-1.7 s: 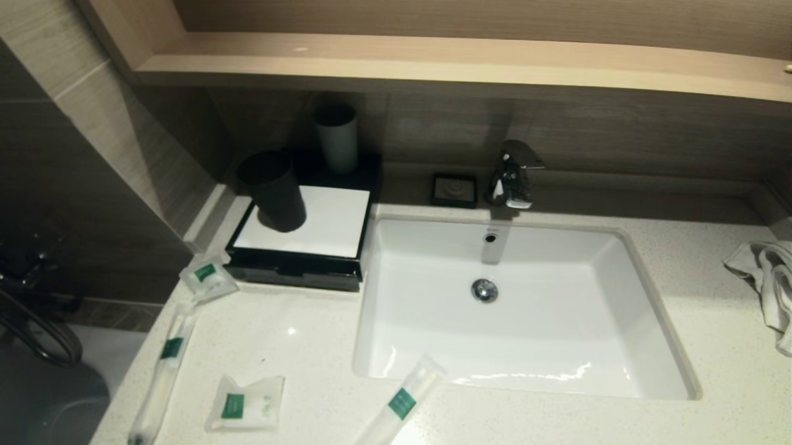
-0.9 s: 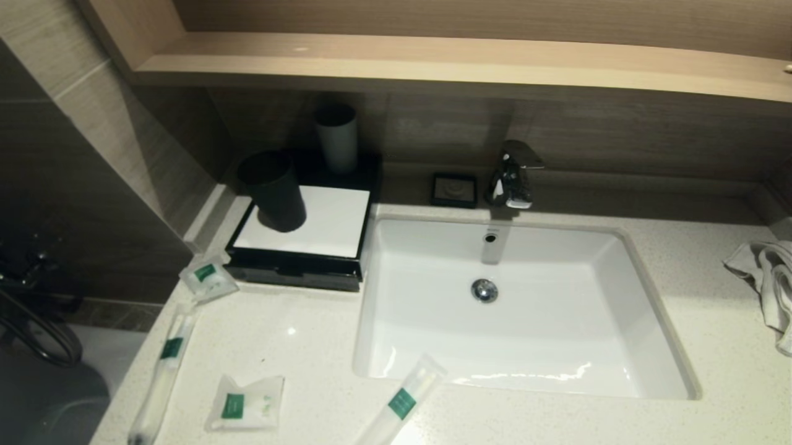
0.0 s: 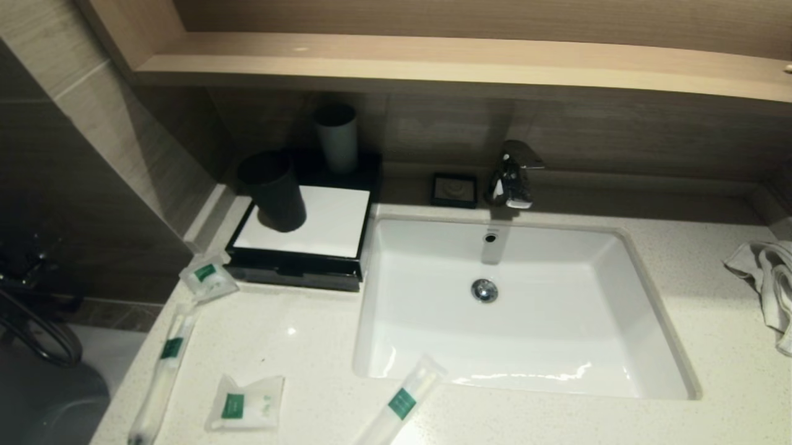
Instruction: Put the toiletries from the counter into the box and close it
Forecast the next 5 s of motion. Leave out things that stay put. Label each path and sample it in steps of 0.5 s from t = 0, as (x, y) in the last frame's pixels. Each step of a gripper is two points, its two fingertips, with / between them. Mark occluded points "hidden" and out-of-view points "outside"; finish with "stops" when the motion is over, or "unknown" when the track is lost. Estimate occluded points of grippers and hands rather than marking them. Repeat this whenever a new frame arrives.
robot's left gripper: outside outside outside outside outside outside outside/(2, 244) (109, 234)/(111, 234) (178, 230)/(179, 230) (208, 231)/(210, 231) (228, 238)/(233, 239)

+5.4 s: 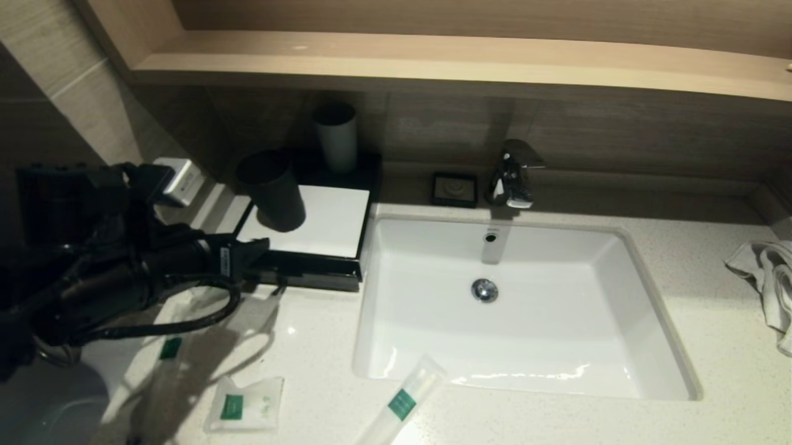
robot's left gripper: (227, 236)/(263, 242) (235, 223)/(289, 231) (236, 215)/(297, 221) (242, 215)/(304, 221) (249, 216)/(311, 221) (250, 212)/(312, 216) (253, 213)/(314, 218) (253, 207)/(315, 212) (255, 207)/(316, 211) stops

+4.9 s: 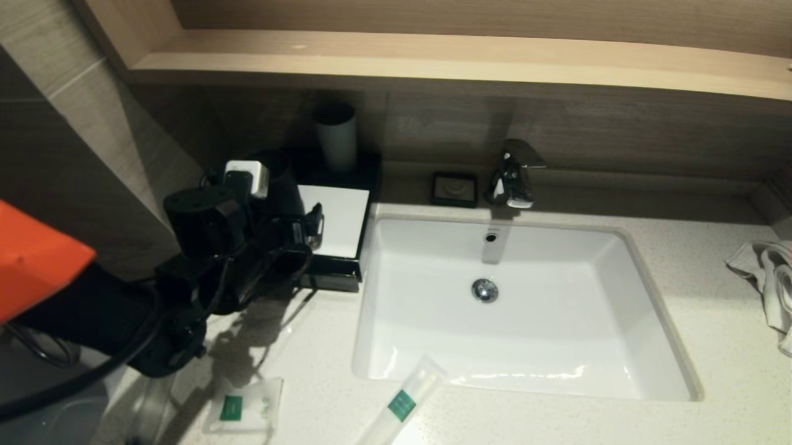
black cup: (273, 190) (273, 190) (273, 190) (277, 188) (268, 171) (268, 155) (277, 149) (282, 148) (282, 142) stops
robot's left gripper: (257, 202)/(318, 206) (256, 202)/(317, 206) (258, 205)/(317, 209) (270, 207)/(306, 209) (257, 187)/(293, 188) (261, 172)/(297, 173) (269, 170)/(304, 171) (272, 168)/(306, 169) (273, 162)/(307, 162) stops

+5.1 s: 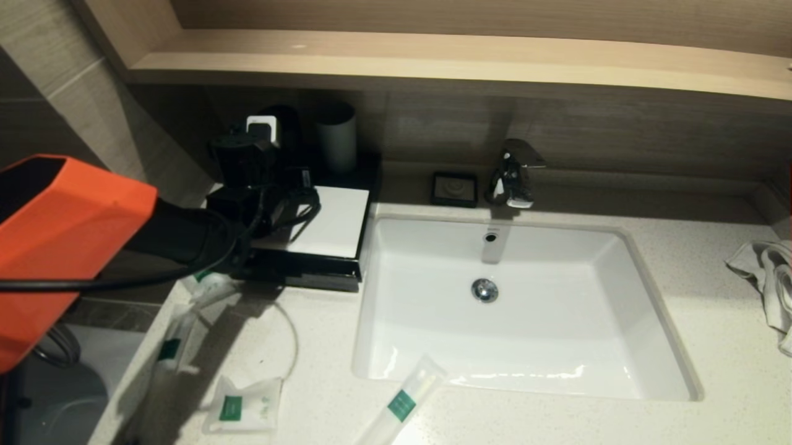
robot's left gripper: (274, 160)/(306, 160) (276, 160)/(308, 161) (277, 158)/(309, 158) (277, 154)/(309, 154) (279, 153)/(310, 153) (280, 151)/(311, 152) (280, 153)/(311, 154) (273, 152)/(315, 152) (267, 152)/(317, 152) (254, 158)/(309, 158) (255, 161)/(291, 161)

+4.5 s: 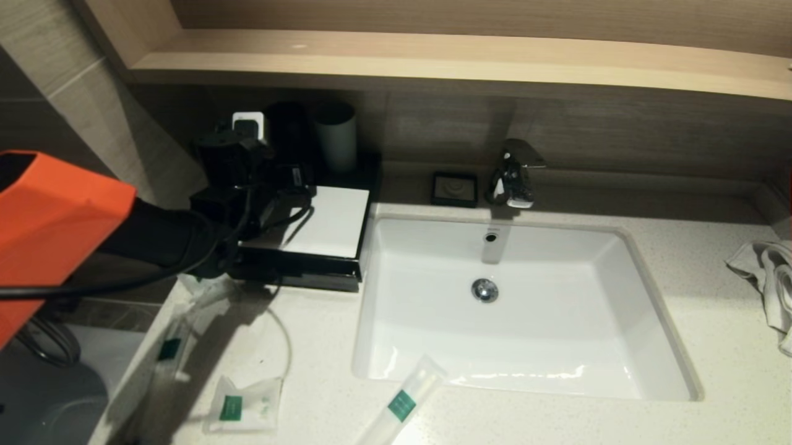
robot's left gripper: (253, 157)/(308, 158) (256, 161)/(290, 161) (276, 166)/(278, 166) (282, 164)/(284, 164) (286, 165)/(287, 165) (280, 160)/(281, 160) (261, 167)/(262, 167) (228, 183)/(229, 183) (217, 248)/(218, 248) (231, 269)/(233, 270) (256, 283)/(258, 283)

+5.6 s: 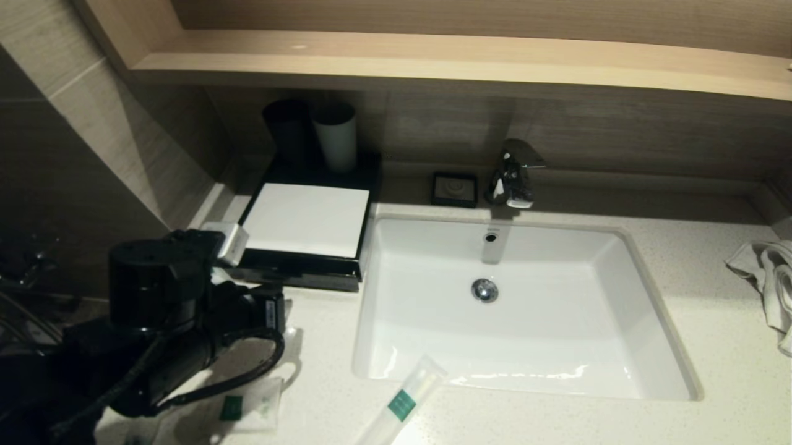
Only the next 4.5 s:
robot's left gripper: (274, 285)/(276, 286) (282, 284)/(284, 284) (284, 281)/(286, 281) (285, 279)/(286, 279) (285, 279)/(286, 279) (286, 274)/(287, 274) (284, 269)/(286, 269) stops

